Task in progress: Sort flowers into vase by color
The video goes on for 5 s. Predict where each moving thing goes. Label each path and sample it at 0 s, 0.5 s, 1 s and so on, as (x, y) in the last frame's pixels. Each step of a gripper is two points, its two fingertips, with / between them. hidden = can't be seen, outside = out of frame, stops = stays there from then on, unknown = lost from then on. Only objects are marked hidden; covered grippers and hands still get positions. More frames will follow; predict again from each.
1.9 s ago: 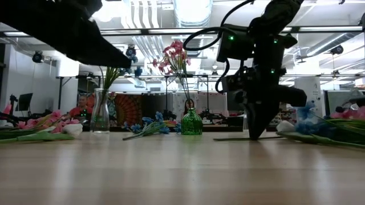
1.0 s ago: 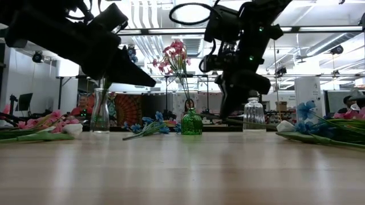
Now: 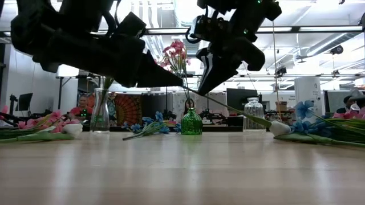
white tulip: (242, 112) (242, 112) (236, 108) (222, 93) (215, 77) (217, 70) (216, 64) (212, 59) (217, 43) (230, 34) (243, 40)
robot's left gripper: (176, 82)/(180, 82) (178, 80)/(179, 80) (175, 83)/(175, 83) (155, 67)/(155, 67) (160, 50)/(160, 50) (165, 49)/(165, 49) (166, 48)/(166, 48) (165, 53)/(168, 52) (168, 45)/(170, 40) (142, 12)/(134, 2) (117, 11)/(114, 4)
robot's right gripper: (200, 93)/(200, 93) (200, 92)/(200, 92) (199, 86)/(198, 86) (201, 54)/(206, 61) (206, 52)/(209, 68) (198, 49)/(202, 64) (199, 55)/(202, 63) (200, 60)/(201, 60) (210, 61)/(210, 62) (231, 48)/(231, 48) (249, 59)/(249, 59)

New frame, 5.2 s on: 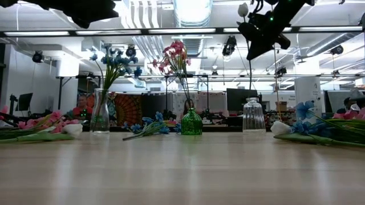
white tulip: (248, 42) (250, 40) (252, 44) (252, 50) (250, 73) (250, 79) stops
robot's left gripper: (117, 13)/(115, 7) (120, 18)/(117, 13) (120, 19)/(118, 13) (120, 21)/(119, 16) (122, 27)/(121, 22) (118, 42)/(118, 36) (74, 87)/(77, 75) (16, 87)/(20, 77) outside outside outside
robot's right gripper: (249, 59)/(249, 59) (252, 54)/(252, 54) (248, 55)/(249, 55) (254, 63)/(254, 63) (250, 64)/(255, 65) (259, 62)/(269, 63) (260, 63)/(269, 65) (263, 65)/(272, 68) (263, 64)/(271, 68) (262, 62)/(269, 66) (261, 61)/(268, 66)

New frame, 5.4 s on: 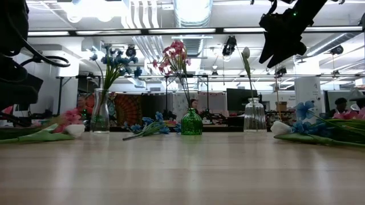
pink flower bunch: (38, 125) (48, 105) (94, 30) (99, 3) (134, 4) (158, 9) (163, 9) (164, 10) (164, 10) (166, 10) (177, 9)
robot's left gripper: outside outside (73, 40)/(73, 40) outside outside (162, 4)/(162, 4) (165, 8)/(165, 8) (167, 12)/(167, 12) (167, 12)/(167, 11) (166, 15)/(168, 7) (160, 25)/(164, 19)
robot's right gripper: (261, 62)/(268, 66) (261, 62)/(268, 65) (255, 51)/(260, 57) (237, 19)/(236, 30) outside/(214, 4) outside outside outside outside outside outside

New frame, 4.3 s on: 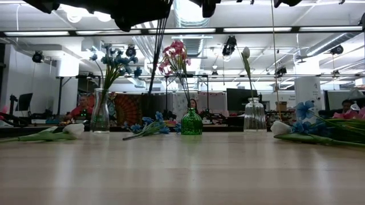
pink flower bunch: (165, 10) (167, 10) (192, 7) (197, 13) (203, 19) (204, 22) (203, 25) (202, 27) stops
robot's left gripper: (166, 13)/(167, 9) (165, 17)/(167, 9) (151, 21)/(153, 15) (128, 10)/(128, 4) (115, 25)/(113, 23) stops
robot's right gripper: outside outside outside (212, 7)/(213, 7) (202, 20)/(203, 20) (201, 28)/(201, 28) (200, 29)/(200, 30) stops

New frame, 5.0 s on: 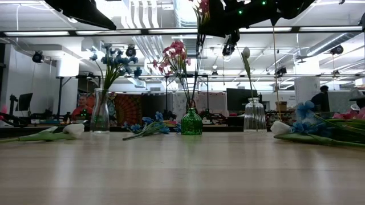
pink flower bunch: (202, 30) (200, 36) (198, 42) (197, 45) (198, 48) (202, 51) (205, 51) (208, 51) stops
robot's right gripper: (200, 31)/(201, 32) (199, 35)/(199, 35) (195, 42)/(196, 42) (195, 44)/(196, 45) (194, 44)/(197, 46) (194, 46)/(200, 51) (201, 44)/(208, 50) (203, 43)/(210, 50) (205, 41)/(212, 48) (209, 37)/(216, 44) (215, 27)/(223, 35)

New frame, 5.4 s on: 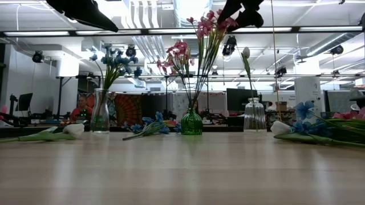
robot's left gripper: (116, 29)/(114, 28) (116, 29)/(114, 27) (115, 31)/(115, 26) (117, 56)/(118, 48) (123, 98)/(130, 95) (126, 104)/(133, 103) (121, 85)/(114, 84) (127, 73)/(123, 68) (110, 75)/(104, 70) (85, 59)/(77, 52) (87, 60)/(80, 58)
robot's right gripper: (219, 22)/(227, 31) (218, 7)/(225, 17) outside outside (272, 2)/(279, 11) (288, 23)/(294, 32) (329, 55)/(343, 61) (357, 88)/outside outside outside outside

